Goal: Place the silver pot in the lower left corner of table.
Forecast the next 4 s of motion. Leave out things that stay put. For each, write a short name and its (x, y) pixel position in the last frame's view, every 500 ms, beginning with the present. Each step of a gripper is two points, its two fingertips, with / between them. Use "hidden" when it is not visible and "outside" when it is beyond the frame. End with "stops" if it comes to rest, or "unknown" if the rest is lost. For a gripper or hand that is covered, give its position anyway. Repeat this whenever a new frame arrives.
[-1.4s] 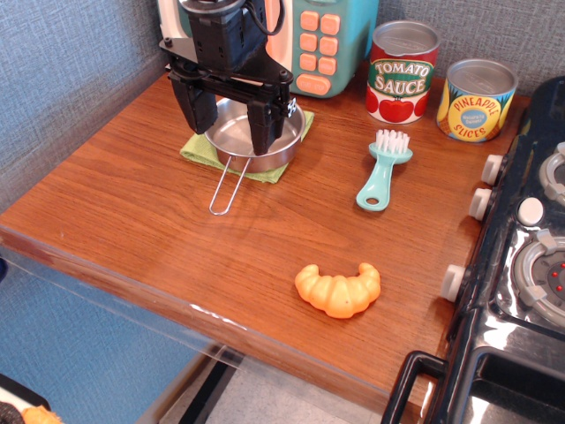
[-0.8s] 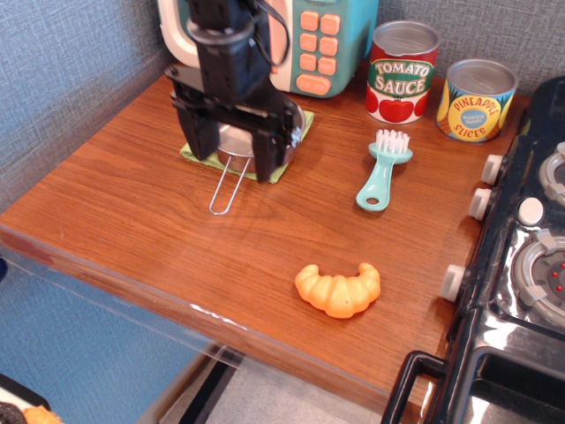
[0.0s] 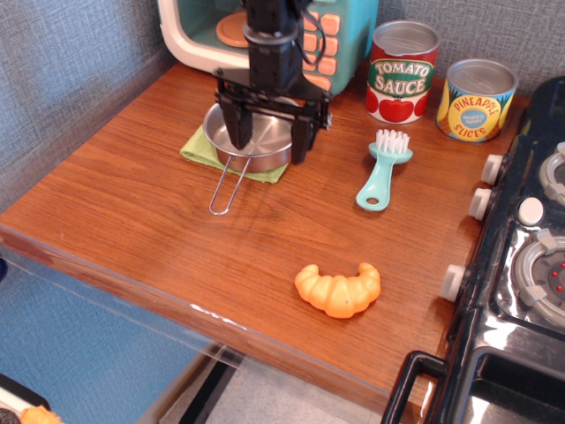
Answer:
silver pot: (254, 135) (251, 138) (247, 144) (227, 143) (145, 145) (101, 159) (88, 171) stops
black robot gripper: (240, 148)/(298, 163) (265, 163)/(313, 182) (280, 167)/(298, 176) (262, 151)/(278, 158) (181, 153)/(197, 159) (138, 168)/(154, 174) (131, 184)/(147, 190) (118, 174)/(161, 180) (142, 121)/(194, 137)

